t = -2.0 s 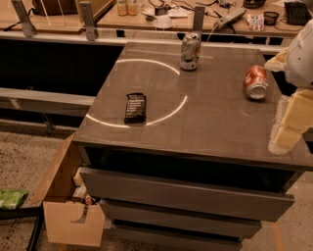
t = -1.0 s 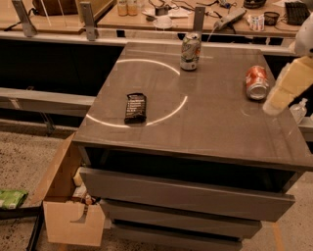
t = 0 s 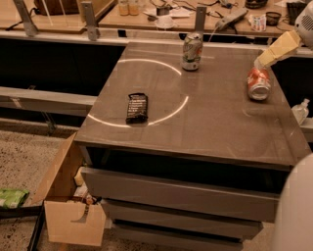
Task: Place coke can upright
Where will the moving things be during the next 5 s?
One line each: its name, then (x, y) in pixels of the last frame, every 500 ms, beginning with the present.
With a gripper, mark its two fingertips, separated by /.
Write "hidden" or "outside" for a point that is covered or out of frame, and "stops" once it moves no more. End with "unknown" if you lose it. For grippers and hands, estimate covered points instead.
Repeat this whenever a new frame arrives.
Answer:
red coke can: (257, 82) (257, 82) (257, 82) (257, 82) (255, 82) (254, 76) (256, 58) (253, 43) (239, 38) (236, 35) (246, 4)
robot gripper: (257, 64)/(301, 50) (248, 64)/(300, 56) (238, 69)/(295, 66) (234, 77)/(285, 76) (237, 81)/(270, 77) (241, 77)/(261, 70) (243, 61)/(260, 53) (240, 48)/(255, 40) (229, 44)/(243, 33) (223, 40)/(238, 30) (229, 6)/(246, 0)

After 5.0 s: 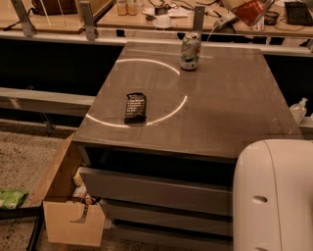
red coke can: (246, 4) (232, 6) (225, 22) (225, 38) (231, 41) (231, 39) (233, 37) (237, 25) (243, 21) (232, 40) (221, 60)
robot gripper: (229, 6)/(246, 0) (215, 9)/(232, 0) (209, 23)/(226, 14) (209, 37)/(227, 28) (216, 41)/(233, 31) (216, 39)/(233, 30) (219, 36)/(235, 28) (222, 25)/(238, 19) (228, 19)/(242, 16) (218, 39)/(235, 34) (208, 60)/(228, 52)

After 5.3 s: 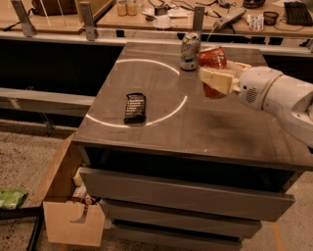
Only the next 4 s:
red coke can: (213, 73) (215, 83) (212, 91) (211, 96) (209, 101) (209, 103) (219, 109) stops
robot gripper: (202, 74)/(224, 65) (202, 85)/(226, 75) (200, 92)/(224, 81) (199, 97)/(223, 87) (198, 101)/(222, 91) (197, 102)/(223, 93) (186, 112)/(234, 93) (201, 129)/(261, 112) (216, 146)/(288, 131)

